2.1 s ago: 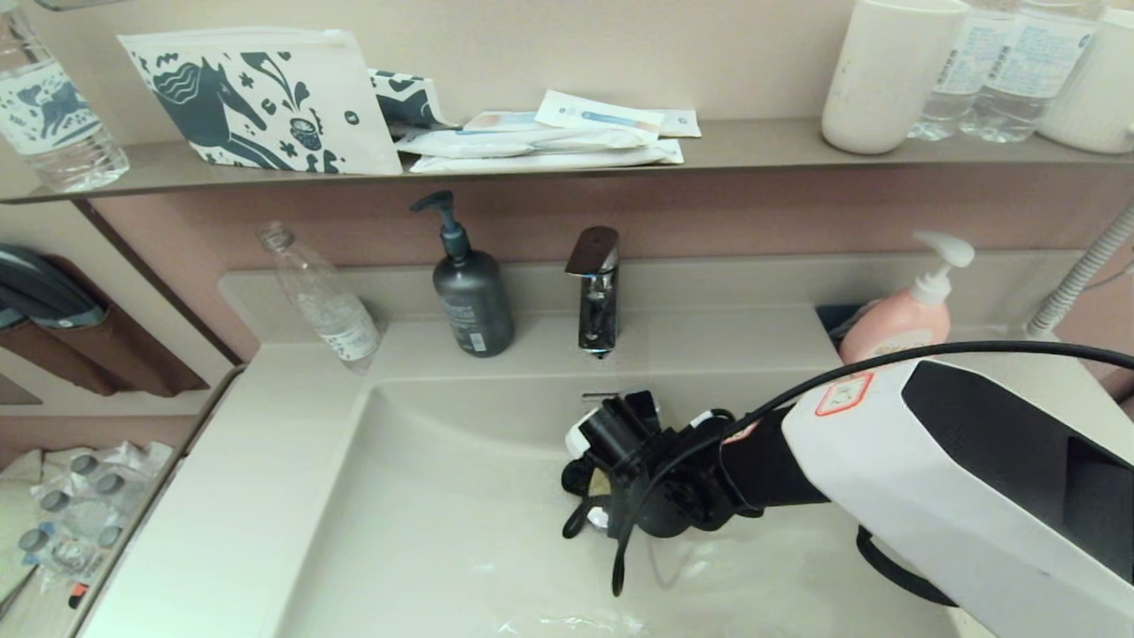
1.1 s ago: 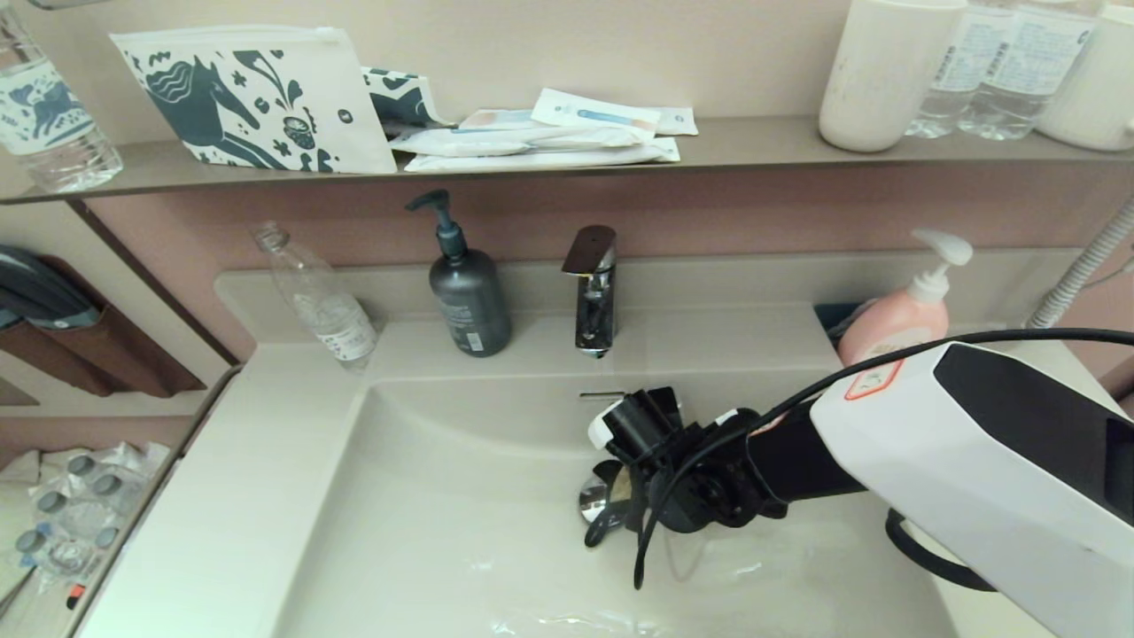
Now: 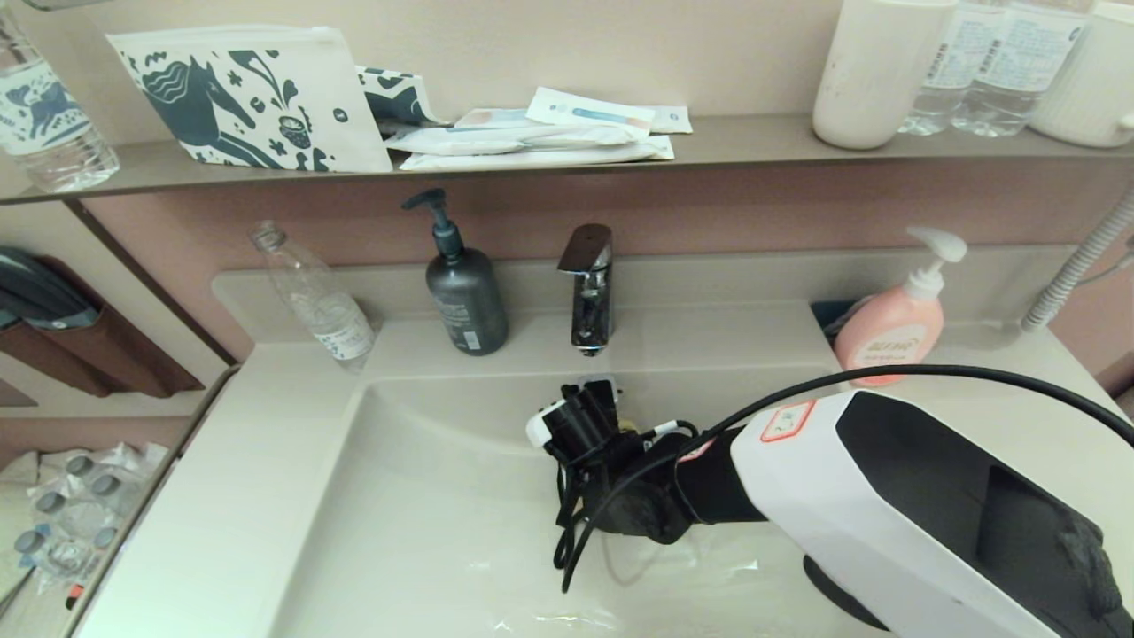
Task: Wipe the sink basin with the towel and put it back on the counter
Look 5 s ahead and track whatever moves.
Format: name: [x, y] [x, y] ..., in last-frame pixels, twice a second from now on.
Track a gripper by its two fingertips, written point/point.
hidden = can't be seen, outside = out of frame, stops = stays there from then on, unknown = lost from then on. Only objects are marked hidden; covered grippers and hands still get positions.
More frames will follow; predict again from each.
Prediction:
yellow towel with black trim: [601, 464] [556, 481] [588, 521] [625, 562] [664, 579] [675, 525] [667, 481] [609, 464] [566, 470] [543, 494] [606, 583]
robot's right gripper: [580, 452]/[582, 451] [523, 474]/[525, 474] [505, 525]/[507, 524] [572, 568]/[575, 567] [667, 547]/[669, 546] [688, 486]/[690, 486] [652, 443]/[654, 443] [593, 434]/[596, 433] [528, 458]/[531, 457] [503, 494]/[505, 493] [581, 542]/[584, 540]

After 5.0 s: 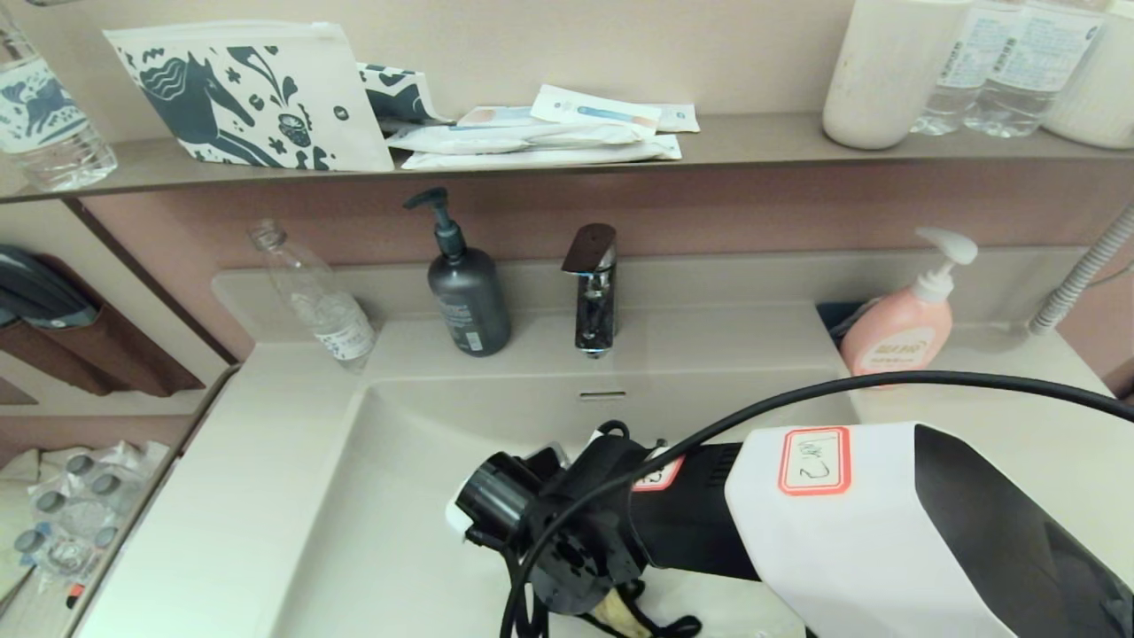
yellow towel with black trim: [606, 583] [706, 574] [733, 528] [687, 489] [638, 478] [591, 475] [550, 496] [519, 483] [516, 473] [526, 495] [531, 554]
robot's right gripper: [581, 542]/[584, 540] [700, 543]/[702, 542] [725, 495]/[727, 494] [673, 450]/[675, 449] [608, 446]/[610, 446] [550, 460]/[553, 460] [500, 504]/[503, 503] [481, 455]/[484, 455] [482, 448]/[485, 447] [486, 496]/[489, 495] [511, 554]/[514, 553]

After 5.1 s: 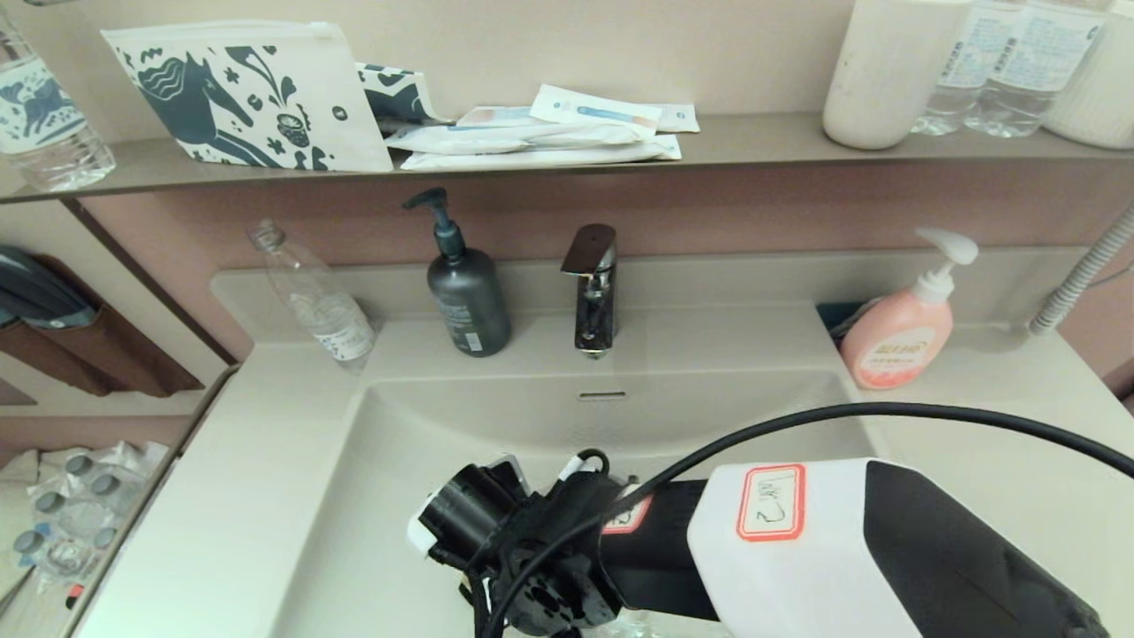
yellow towel with black trim: [532, 562] [598, 610] [714, 588] [681, 583] [648, 577] [656, 595] [727, 574] [735, 571] [681, 574] [633, 567] [661, 560]
robot's right gripper: [520, 560]/[523, 558] [617, 570]/[619, 568] [706, 555]/[708, 553] [743, 549]/[745, 548] [634, 561]/[637, 561] [654, 564]/[656, 563] [744, 547]/[747, 546] [750, 547]/[752, 547] [669, 558]/[672, 558] [588, 557]/[590, 557] [674, 547]/[676, 546]

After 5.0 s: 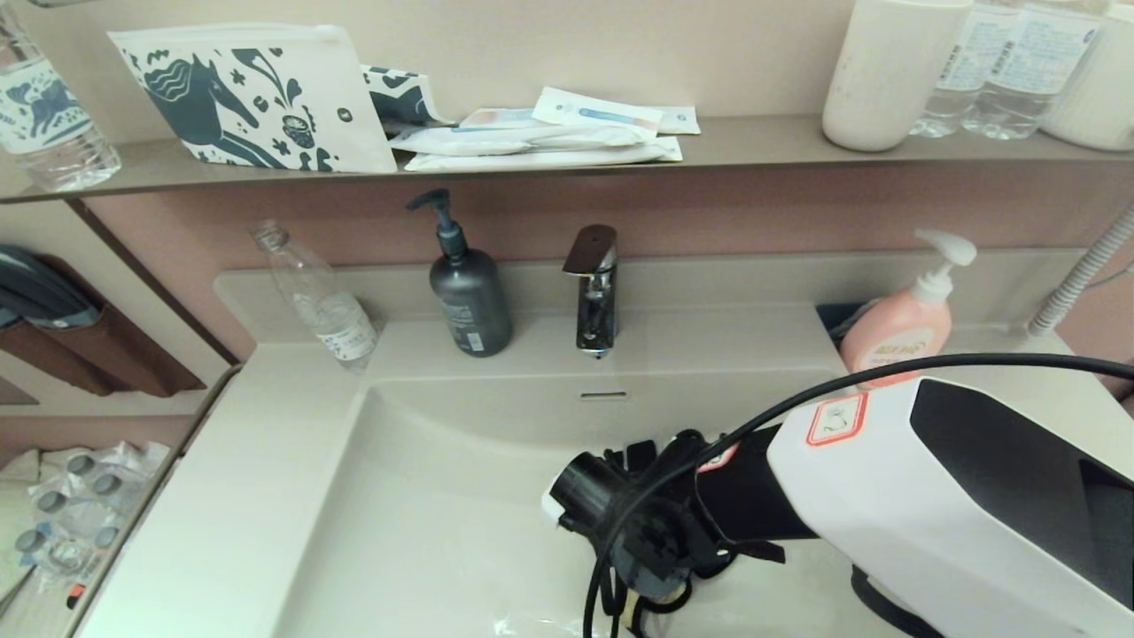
yellow towel with black trim: [661, 560] [667, 510] [624, 470] [571, 484] [564, 524] [665, 584] [801, 581] [897, 518] [951, 487] [985, 488] [1024, 503]
robot's right gripper: [674, 547]/[676, 546] [659, 482]/[661, 482] [596, 448]/[598, 448] [526, 482]/[528, 481] [524, 539]/[527, 538] [658, 552]/[661, 550] [787, 544]/[791, 543] [917, 487]/[921, 486] [998, 450]/[1003, 451] [1024, 447]/[1029, 448] [1065, 466]/[1070, 467]

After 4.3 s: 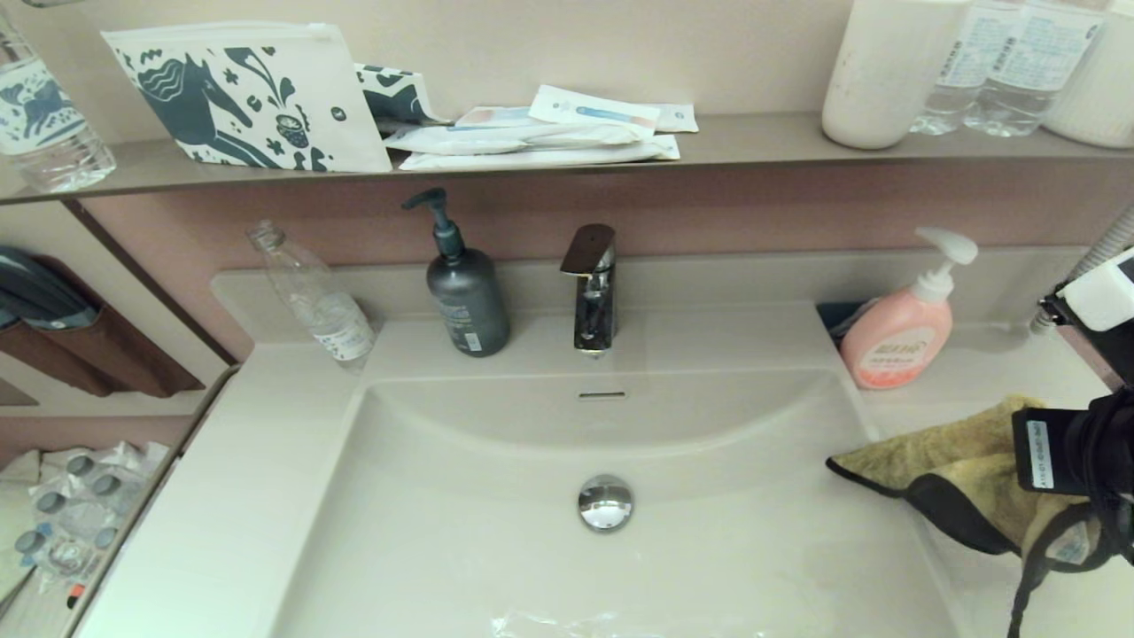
yellow towel with black trim: [973, 484] [1011, 498] [1049, 512] [1050, 474] [1043, 430] [1021, 398] [920, 394] [826, 375] [738, 338] [715, 334] [734, 334]
robot's right gripper: [1019, 449]/[1024, 449] [1048, 463]/[1053, 463] [1090, 473]/[1095, 474] [1085, 447]/[1089, 447] [1070, 390]/[1074, 391] [1045, 364]/[1048, 364] [927, 379]/[931, 380] [775, 320]/[778, 321] [681, 303]/[683, 304] [630, 320]/[632, 320] [695, 336]/[697, 336]

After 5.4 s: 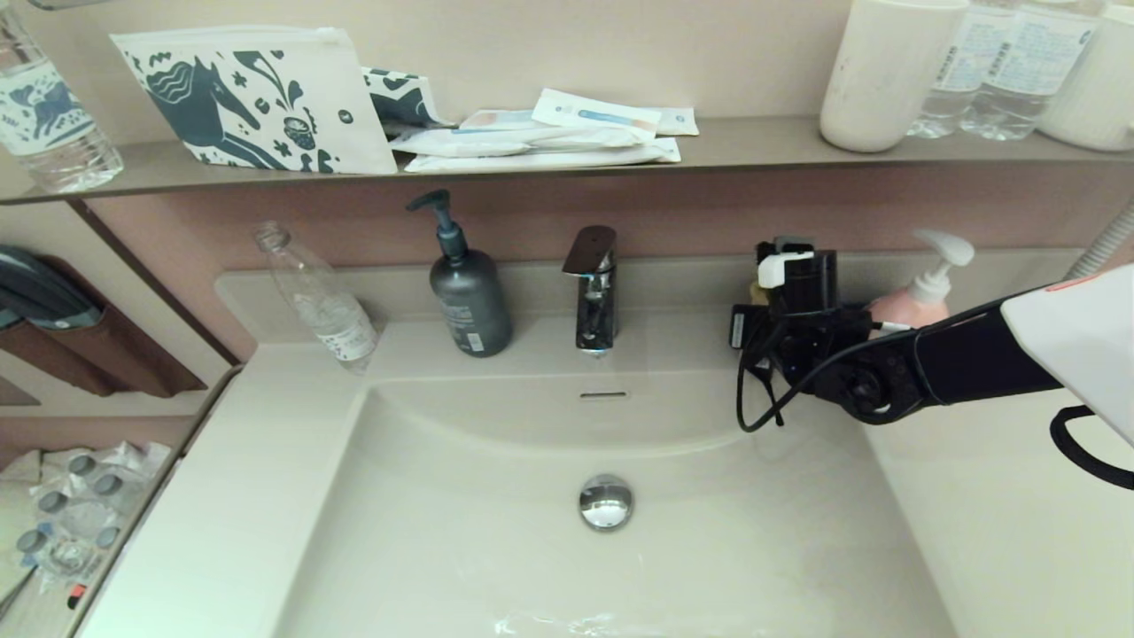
yellow towel with black trim: [787, 333] [742, 339] [698, 346] [761, 363] [825, 383] [941, 420] [1045, 450] [1037, 450] [1028, 450] stops
robot's right gripper: [750, 330]/[753, 331] [659, 356]/[662, 356] [653, 362]/[655, 362] [736, 354]/[739, 353] [786, 354]/[789, 354] [946, 396]/[950, 395] [1097, 391]/[1102, 391] [1066, 387]/[1070, 387] [1022, 391]/[1088, 395] [1041, 379]/outside [1032, 418]/[1035, 419]

